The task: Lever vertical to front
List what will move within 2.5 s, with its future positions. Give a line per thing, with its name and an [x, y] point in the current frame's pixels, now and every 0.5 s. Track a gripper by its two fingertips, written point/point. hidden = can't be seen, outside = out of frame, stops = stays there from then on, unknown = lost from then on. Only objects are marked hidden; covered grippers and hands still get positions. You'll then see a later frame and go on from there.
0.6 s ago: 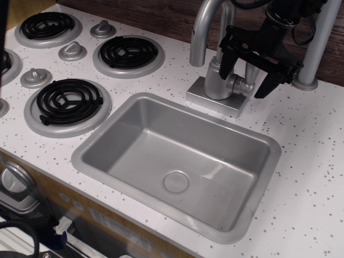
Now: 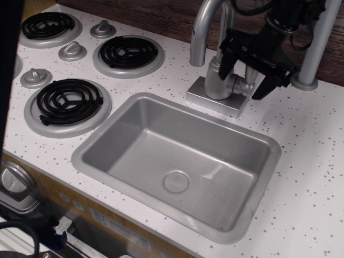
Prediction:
silver faucet lever: [250, 75] [250, 75] [250, 75] [248, 79] [244, 91] [240, 100]
black robot gripper: [222, 79]/[254, 99] [230, 67]/[261, 85] [238, 63]/[259, 78] [238, 69]/[256, 81] [229, 93]/[247, 103] [221, 112]/[240, 121]

